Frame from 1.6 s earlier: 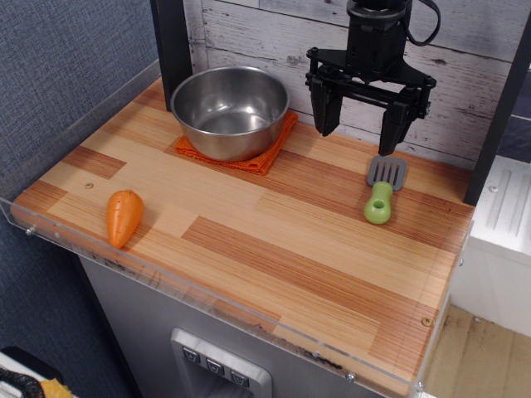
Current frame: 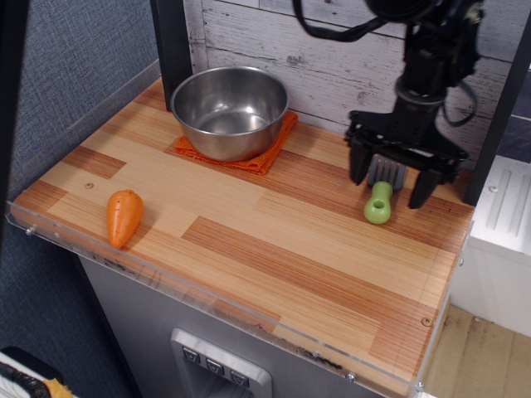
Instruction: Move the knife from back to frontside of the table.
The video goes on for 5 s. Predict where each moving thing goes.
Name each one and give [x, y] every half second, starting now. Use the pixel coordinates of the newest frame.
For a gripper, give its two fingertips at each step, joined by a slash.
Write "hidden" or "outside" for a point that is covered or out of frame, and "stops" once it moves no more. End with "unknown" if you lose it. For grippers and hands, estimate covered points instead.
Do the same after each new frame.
grey spatula with green handle: [383, 188] [385, 188] [387, 187] [365, 141] [229, 98] [71, 125] [53, 138] [95, 131] [110, 149] [115, 163] [116, 163]
black robot gripper: [357, 183]/[414, 207] [353, 191]/[401, 210] [366, 196]/[397, 210] [347, 150]/[374, 161] [212, 107]/[237, 116] [48, 135]/[77, 144] [32, 148]/[57, 158] [77, 141]/[97, 150] [92, 159]/[111, 168] [93, 166]/[117, 176] [78, 133]/[119, 149]

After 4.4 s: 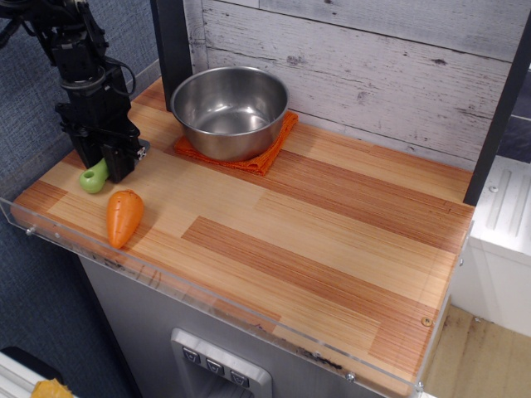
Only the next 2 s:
black robot gripper: [95, 172]/[117, 182] [81, 139]/[118, 155] [148, 88]/[190, 105] [269, 116]/[328, 138] [330, 147]/[397, 177]

